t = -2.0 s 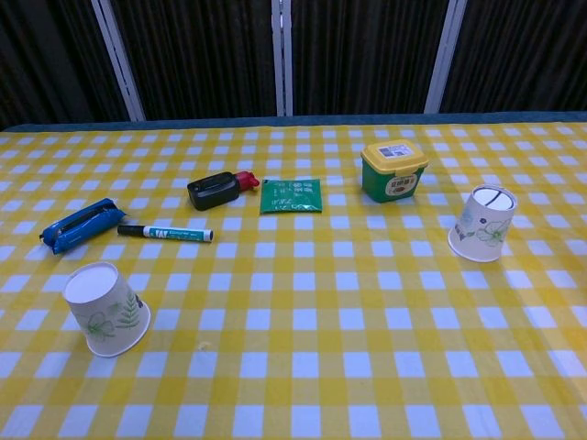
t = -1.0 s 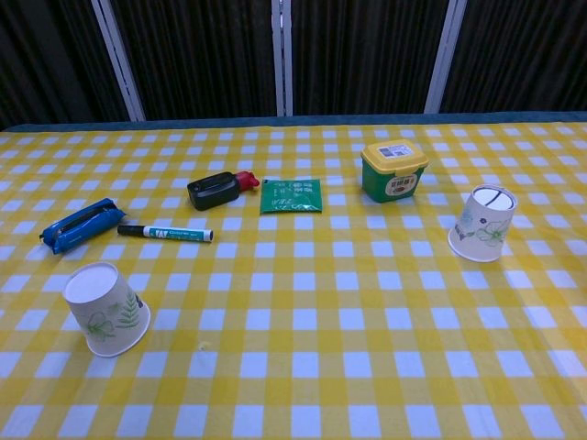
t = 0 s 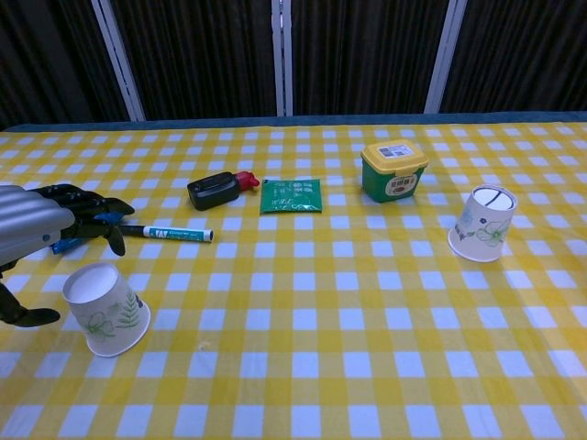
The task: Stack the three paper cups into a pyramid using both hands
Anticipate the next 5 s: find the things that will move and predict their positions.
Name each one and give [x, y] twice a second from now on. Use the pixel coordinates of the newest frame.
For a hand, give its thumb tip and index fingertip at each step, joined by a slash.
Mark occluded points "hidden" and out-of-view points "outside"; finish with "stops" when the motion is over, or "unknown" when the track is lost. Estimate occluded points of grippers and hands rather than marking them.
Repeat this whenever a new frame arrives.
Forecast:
white floral paper cup: [106, 309] [111, 294] [181, 209] [278, 192] [317, 215] [325, 224] stops
left robot hand: [58, 315]/[120, 253] [82, 294]/[126, 255] [154, 205]/[193, 170] [258, 186]/[292, 156] [301, 207]/[337, 177] [271, 206]/[324, 137] [101, 181]/[146, 76] outside outside outside outside

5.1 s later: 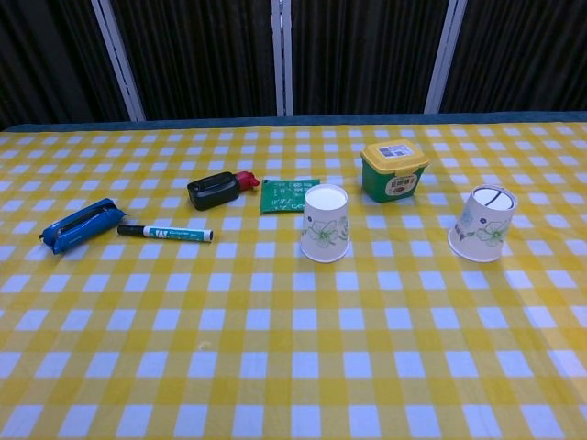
white floral paper cup: hidden hidden [569, 262] [488, 240] [431, 230] [408, 214] [392, 218] [383, 215] stops
right robot hand: outside outside outside [502, 246]/[474, 213] [441, 234]/[416, 205] [414, 217]/[394, 192] [398, 221]/[380, 197] [389, 221]/[367, 192] [397, 224]/[364, 170] [452, 203]/[415, 140] [507, 214]/[476, 166]

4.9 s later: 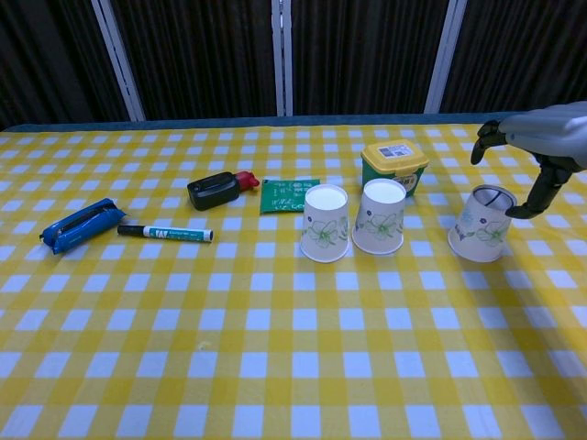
white floral paper cup with black line: [482, 224] [482, 224] [483, 226] [442, 169] [357, 135] [355, 155] [361, 164] stops
right robot hand: [507, 213]/[474, 162] [508, 220]/[482, 181] [504, 225]/[487, 192] [463, 167]/[448, 131] [380, 131]/[363, 91] [376, 151]/[357, 113] [380, 159]/[361, 122] [388, 161]/[363, 117] [415, 162]/[376, 97] [508, 180]/[465, 86] outside

